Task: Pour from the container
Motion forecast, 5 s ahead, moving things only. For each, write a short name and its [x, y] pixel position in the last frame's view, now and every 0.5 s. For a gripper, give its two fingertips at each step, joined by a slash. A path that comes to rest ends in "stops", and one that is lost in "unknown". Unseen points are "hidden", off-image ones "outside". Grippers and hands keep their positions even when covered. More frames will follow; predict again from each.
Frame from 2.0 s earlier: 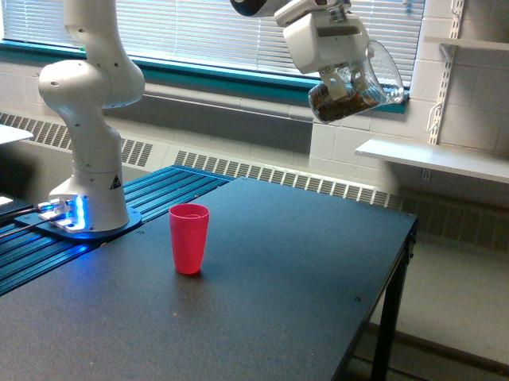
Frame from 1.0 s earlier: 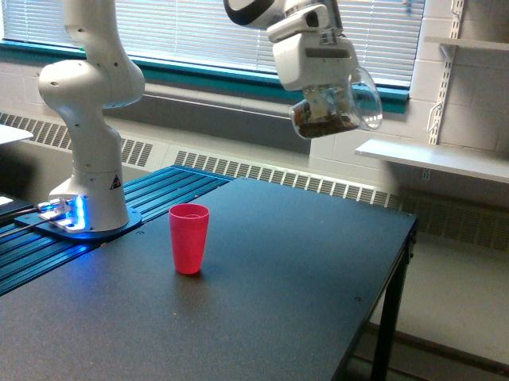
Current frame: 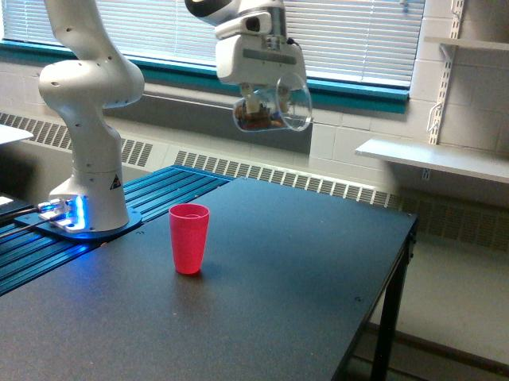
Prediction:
clear plastic cup: [273, 106] [257, 106] [242, 105] [231, 110] [221, 115] [212, 121] [204, 127] [200, 137] [200, 141] stops
pile of almonds: [257, 119] [246, 116] [235, 113] [225, 117] [215, 121] [207, 125] [199, 130] [196, 138] [196, 141] [198, 145] [198, 146]
single almond: [275, 123] [262, 122] [248, 121] [235, 127] [222, 133] [210, 140] [202, 146] [199, 156] [199, 160] [201, 164] [211, 193]
gripper: [268, 113]/[271, 113] [250, 112]/[253, 112] [237, 111]/[240, 111] [223, 115]/[226, 116] [214, 120]/[217, 120] [207, 125]/[211, 125] [200, 130]/[204, 130] [197, 138]/[201, 138] stops

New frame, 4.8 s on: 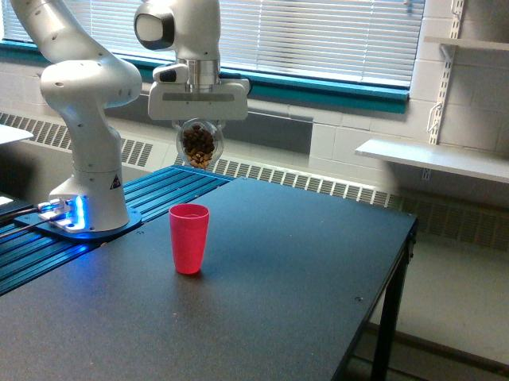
clear plastic cup: [200, 143] [198, 143] [197, 142] [196, 141] [196, 140] [197, 139] [198, 138] [195, 137] [193, 135] stops
pile of almonds: [198, 146] [197, 147] [196, 148] [196, 149] [196, 155] [195, 171] [193, 199] [190, 232] [188, 252] [188, 258] [188, 260]
single almond: [203, 166] [223, 234] [247, 265] [266, 290] stops
gripper: [198, 141]/[202, 141] [197, 141]/[201, 141] [196, 140]/[200, 140] [197, 139]/[200, 139] [197, 137]/[201, 137] [198, 137]/[202, 137] [200, 136]/[204, 137] [199, 136]/[203, 136] [196, 133]/[200, 134] stops

